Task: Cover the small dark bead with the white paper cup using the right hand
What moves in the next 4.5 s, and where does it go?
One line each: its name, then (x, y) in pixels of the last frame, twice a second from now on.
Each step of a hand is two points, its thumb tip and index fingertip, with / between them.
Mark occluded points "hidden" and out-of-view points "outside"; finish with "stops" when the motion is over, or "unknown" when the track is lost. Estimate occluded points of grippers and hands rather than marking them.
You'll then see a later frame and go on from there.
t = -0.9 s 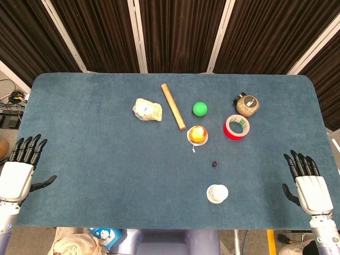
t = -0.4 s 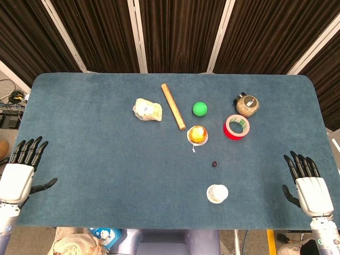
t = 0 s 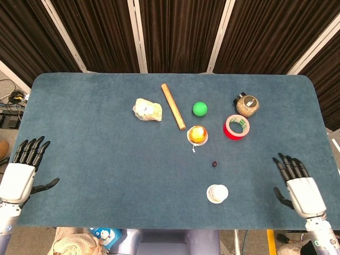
white paper cup: (217, 194) (217, 194) (217, 194) (219, 196) (216, 187) (213, 172) (215, 162) (217, 161) stops
right robot hand: (275, 188)/(273, 158) (242, 196)/(230, 169) (223, 204)/(207, 178) (218, 205)/(210, 191) (215, 196)/(210, 185) (212, 182)/(208, 170) (212, 170)/(209, 158) (215, 169)/(208, 148) (226, 172)/(216, 144) (268, 174)/(263, 145)

